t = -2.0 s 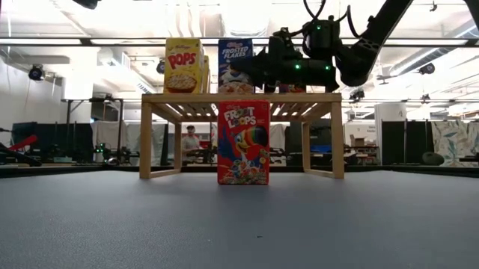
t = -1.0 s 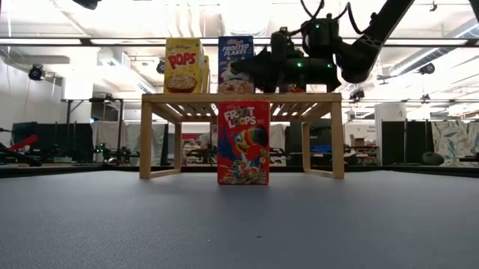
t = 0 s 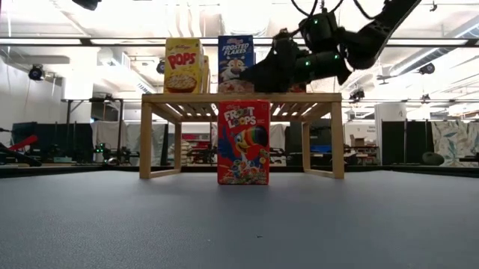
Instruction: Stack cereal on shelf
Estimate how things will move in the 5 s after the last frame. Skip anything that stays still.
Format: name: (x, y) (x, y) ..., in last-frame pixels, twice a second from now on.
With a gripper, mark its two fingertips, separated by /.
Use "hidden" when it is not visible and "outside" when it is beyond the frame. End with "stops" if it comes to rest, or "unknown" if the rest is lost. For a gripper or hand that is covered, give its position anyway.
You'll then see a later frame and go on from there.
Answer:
robot's left gripper: outside outside outside (146, 10)/outside (148, 29)/(144, 11) (148, 51)/(149, 37) (145, 47)/(146, 30) (146, 47)/(146, 30) (144, 49)/(148, 33) (143, 48)/(148, 32) (144, 55)/(149, 43)
robot's right gripper: (236, 78)/(238, 88) (258, 84)/(257, 94) (288, 63)/(283, 77) (301, 42)/(292, 58) (292, 35)/(283, 50) (283, 29)/(274, 44) (278, 22)/(270, 37) stops

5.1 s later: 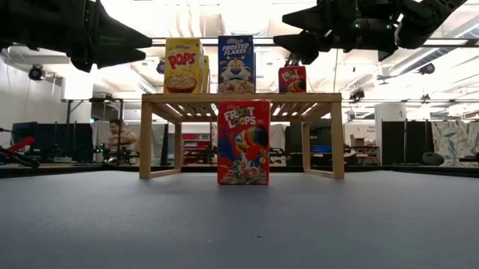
robot's left gripper: (144, 55)/(149, 43) (144, 45)/(150, 27) (144, 45)/(150, 28) (142, 48)/(150, 32) (147, 38)/(151, 19) (152, 32)/(153, 11) (153, 32)/(152, 8) (153, 32)/(152, 9) (153, 35)/(152, 14) (153, 30)/(150, 9) (153, 38)/(150, 12)
robot's right gripper: (278, 23)/(270, 40) (278, 25)/(270, 43) (278, 26)/(270, 43) (278, 25)/(270, 43) (278, 25)/(270, 43) (280, 22)/(272, 40) (288, 7)/(278, 27) (301, 20)/(291, 40) (315, 17)/(301, 41) (330, 23)/(316, 46) (331, 27)/(317, 50)

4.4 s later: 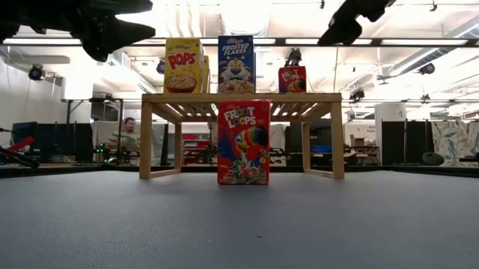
robot's left gripper: (153, 31)/(150, 9) (153, 38)/(150, 14) (159, 32)/(158, 9) (162, 55)/(164, 32) (178, 48)/(180, 22) (161, 58)/(163, 37) (152, 62)/(151, 35) (156, 49)/(154, 22) (156, 50)/(154, 24) (155, 55)/(153, 29) (155, 55)/(153, 30)
robot's right gripper: (327, 23)/(313, 46) (330, 26)/(316, 49) outside/(328, 29) (369, 31)/(343, 58) (338, 18)/(314, 45) (309, 42)/(295, 56) (276, 71)/(272, 83) (248, 107)/(248, 118) (236, 131)/(238, 137) (241, 120)/(241, 124) (243, 125)/(243, 129)

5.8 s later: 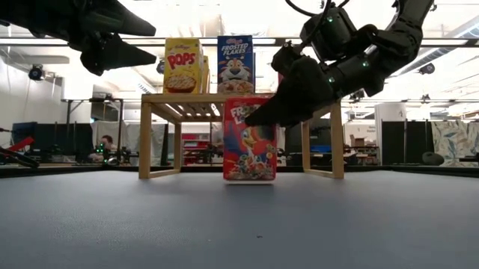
red Froot Loops box: (250, 139) (270, 93) (284, 67) (296, 47) (289, 67) (302, 62) (303, 73) (304, 76) (302, 77) stops
robot's right gripper: (240, 126)/(239, 128) (254, 87)/(253, 92) (294, 30)/(292, 37) (291, 36)/(290, 40) (282, 58)/(281, 62) (298, 50)/(296, 54) (299, 65)/(297, 69) (298, 65)/(295, 70) (291, 70)/(288, 75) (290, 66)/(288, 71) (294, 57)/(291, 64)

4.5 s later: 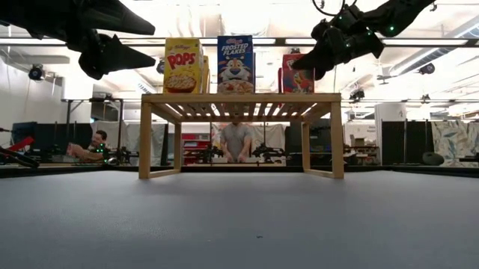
robot's left gripper: (153, 61)/(152, 32) (153, 61)/(152, 32) (153, 61)/(151, 32) (153, 61)/(152, 32) (159, 39)/(159, 3) outside outside outside (148, 7)/outside (148, 12)/outside (148, 13)/outside
robot's right gripper: (290, 66)/(288, 71) (294, 57)/(291, 64) (309, 33)/(305, 43) (323, 17)/(317, 27) (330, 10)/(322, 22) (334, 7)/(323, 20) outside/(331, 10) outside/(342, 16) outside/(345, 19) (393, 8)/(354, 39) outside/(434, 35)

